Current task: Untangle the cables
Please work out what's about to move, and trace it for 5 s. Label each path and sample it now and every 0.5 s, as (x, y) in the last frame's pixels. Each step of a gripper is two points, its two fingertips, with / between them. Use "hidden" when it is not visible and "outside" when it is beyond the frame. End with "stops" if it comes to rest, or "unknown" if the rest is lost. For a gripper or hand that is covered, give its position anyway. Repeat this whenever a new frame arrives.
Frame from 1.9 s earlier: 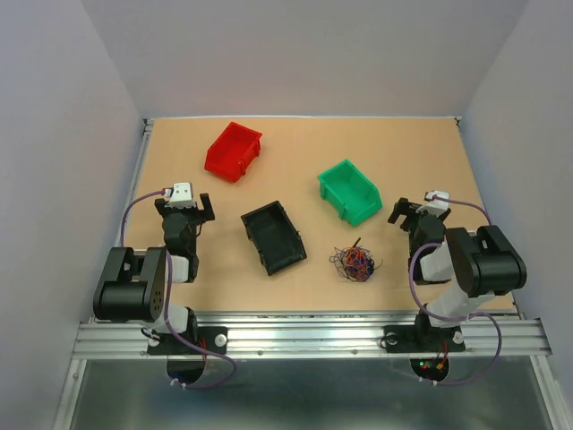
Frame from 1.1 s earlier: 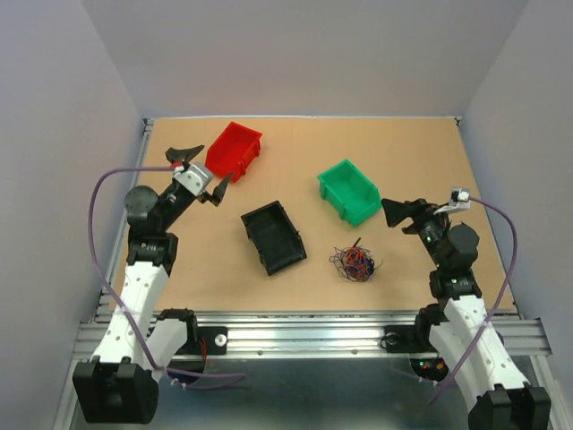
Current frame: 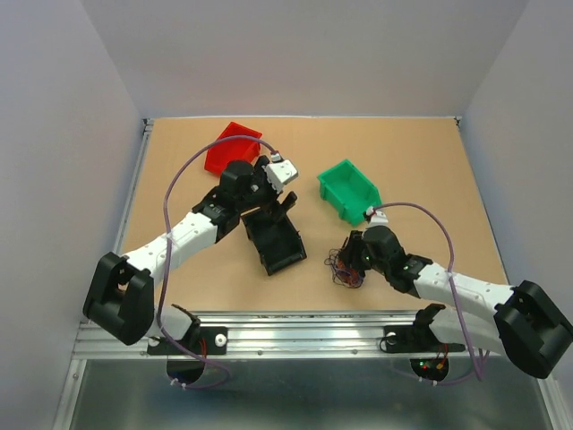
black bin: (274, 237) (274, 237) (279, 211) (289, 184) stops
multicoloured tangle of thin cables: (346, 268) (349, 260) (350, 260) (347, 259) (322, 257) (316, 254) (317, 253) (318, 253) (310, 241) (298, 235) (292, 238)
orange cable: (347, 266) (348, 258) (349, 259) (346, 257) (321, 256) (316, 252) (317, 251) (318, 251) (310, 239) (299, 233) (294, 236)
thick black cable: (350, 264) (352, 256) (352, 257) (350, 256) (324, 255) (317, 252) (317, 252) (318, 252) (309, 241) (295, 236) (288, 239)
robot's left gripper: (277, 180)/(294, 203) (263, 195)/(277, 212) (265, 194)/(265, 194) (271, 157)/(278, 163) (238, 146)/(262, 165) (280, 189)/(293, 211) (307, 231)/(313, 254) (316, 240)/(317, 243) (309, 231)/(309, 231) (292, 212)/(292, 212) (298, 230)/(298, 230)
robot's right gripper: (341, 254)/(349, 254) (346, 245)/(352, 245) (346, 245)/(352, 245) (344, 244)/(348, 244) (299, 239)/(317, 232) (314, 236)/(334, 229) (334, 253)/(350, 251) (325, 250)/(338, 247) (332, 246)/(332, 246) (341, 234)/(358, 234) (321, 257)/(338, 247)

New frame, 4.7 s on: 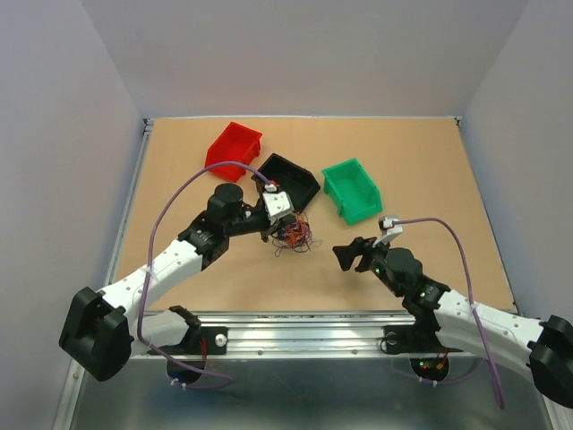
multicoloured tangle of thin cables: (293, 234) (291, 240) (289, 246) (287, 221) (289, 216) (285, 235) (281, 251) (282, 230) (286, 247) (286, 255) (289, 245)
orange cable: (295, 232) (294, 239) (292, 245) (288, 216) (288, 211) (285, 235) (282, 255) (283, 235) (296, 248) (302, 248) (303, 232)
thick black cable: (289, 235) (287, 241) (286, 248) (284, 234) (293, 239) (297, 252) (300, 263) (309, 253) (321, 248) (327, 246) (325, 244)
robot's left gripper: (295, 219)/(295, 219) (300, 235)/(300, 235) (298, 233)/(298, 233) (226, 170)/(226, 170) (200, 167)/(200, 167) (260, 210)/(260, 210) (254, 189)/(254, 189) (163, 122)/(163, 122) (237, 191)/(243, 198) (262, 194)/(274, 224) (300, 225)/(302, 234)
robot's right gripper: (334, 246)/(354, 241) (314, 260)/(329, 250) (300, 248)/(302, 247) (333, 226)/(333, 226) (376, 230)/(377, 230) (322, 261)/(339, 249) (293, 252)/(300, 246) (330, 230)/(330, 230) (332, 233)/(332, 233) (305, 195)/(305, 195) (299, 176)/(299, 176)

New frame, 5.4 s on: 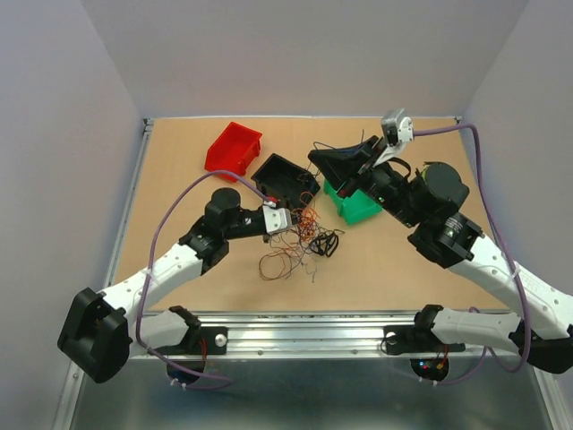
multicoloured tangle of thin cables: (290, 244) (288, 244) (283, 250) (280, 246) (275, 242) (273, 238) (278, 238) stops
orange cable: (305, 224) (294, 228) (289, 240) (285, 233) (312, 225) (340, 230) (310, 250) (300, 251) (299, 246) (290, 229) (287, 226)
robot's left gripper: (300, 219)/(300, 219) (287, 221)/(288, 224) (284, 230)/(284, 232) (280, 224)/(280, 226) (253, 191)/(255, 193) (217, 175)/(223, 178) (259, 200)/(271, 226) (282, 225)/(284, 249) (295, 241)/(295, 241) (288, 220)/(288, 220) (279, 213)/(279, 213)
robot's right gripper: (311, 150)/(311, 150) (334, 183)/(343, 173) (296, 226)/(314, 207) (283, 238)/(287, 231) (328, 207)/(328, 207) (368, 205)/(368, 205) (318, 231)/(318, 231) (299, 239)/(299, 238) (294, 242)/(299, 232) (296, 237)/(310, 215) (290, 235)/(303, 219)

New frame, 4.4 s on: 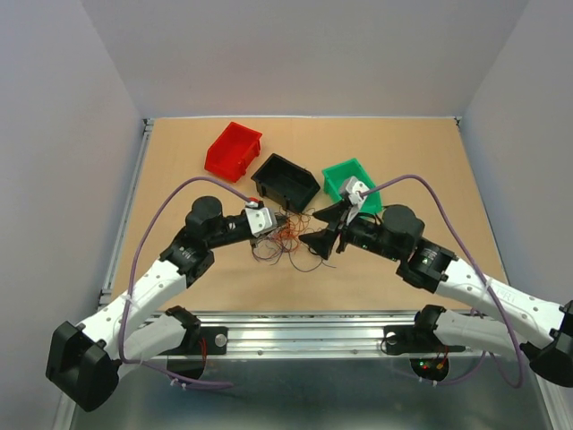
multicoloured tangle of thin cables: (282, 239) (281, 238) (281, 238) (281, 236) (281, 235) (283, 238) (285, 241) (286, 242) (287, 244) (289, 246) (289, 248)
orange cable: (291, 230) (288, 226) (285, 223) (285, 212) (291, 206) (326, 226) (345, 237) (343, 236) (335, 210) (378, 143) (402, 139)
robot's left gripper: (288, 220)/(288, 220) (281, 215)/(281, 215) (276, 210)/(276, 210) (266, 202)/(266, 202) (241, 181)/(241, 181) (221, 171)/(232, 177) (266, 198)/(277, 220) (299, 223)/(304, 246) (328, 224)/(330, 243) (333, 233)/(335, 248) (329, 243)/(330, 254)
robot's right gripper: (298, 236)/(310, 215) (291, 237)/(305, 219) (283, 220)/(290, 211) (294, 206)/(294, 206) (353, 200)/(353, 200) (367, 206)/(367, 206) (354, 213)/(354, 213) (351, 206)/(351, 206) (343, 174)/(343, 174) (421, 64)/(421, 64) (464, 23)/(464, 23)

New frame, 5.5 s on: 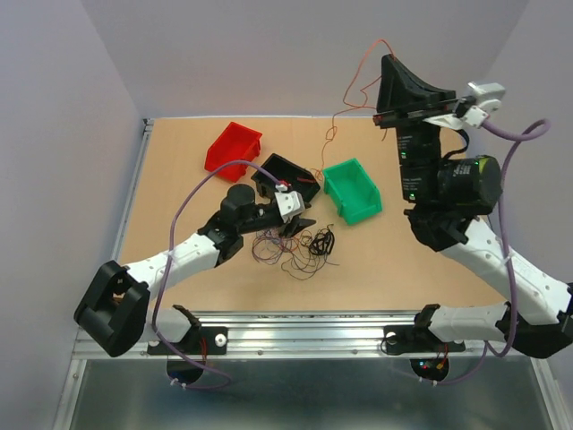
orange cable: (345, 116) (356, 121) (374, 121) (367, 136) (360, 152) (353, 172) (353, 188) (353, 194) stops
robot's left gripper: (311, 206)/(316, 221) (303, 202)/(309, 217) (302, 201)/(309, 216) (301, 200)/(308, 215) (300, 199)/(307, 214) (298, 196)/(305, 211) (296, 196)/(304, 210) (295, 196)/(303, 210) (294, 196)/(302, 211) (297, 202)/(304, 219) (309, 216)/(312, 229)
robot's right gripper: (391, 51)/(391, 51) (383, 42)/(383, 42) (406, 34)/(406, 34) (390, 70)/(390, 70) (389, 104)/(389, 104) (373, 144)/(373, 144) (370, 172)/(370, 172) (359, 185)/(359, 185) (354, 172)/(368, 173) (326, 203)/(341, 197) (331, 203)/(347, 197)

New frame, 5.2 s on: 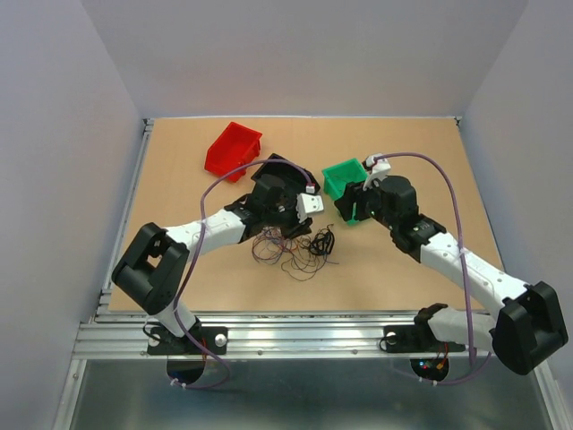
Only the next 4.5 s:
thick black cable: (321, 242) (321, 242) (321, 242) (321, 242) (301, 231) (297, 221) (298, 211) (300, 201) (298, 200) (299, 178)
robot's left gripper: (310, 224)/(312, 233) (309, 216)/(312, 231) (310, 231)/(311, 245) (311, 238)/(311, 238) (308, 206)/(308, 206) (309, 153)/(309, 153) (302, 130)/(302, 130) (308, 146)/(308, 146) (310, 151)/(310, 151) (250, 121)/(250, 121)
robot's right gripper: (335, 202)/(351, 196) (337, 201)/(354, 195) (338, 201)/(354, 195) (340, 200)/(354, 195) (314, 223)/(325, 208) (301, 235)/(306, 217) (301, 229)/(308, 206) (307, 226)/(317, 202) (302, 216)/(304, 212) (335, 187)/(335, 187)

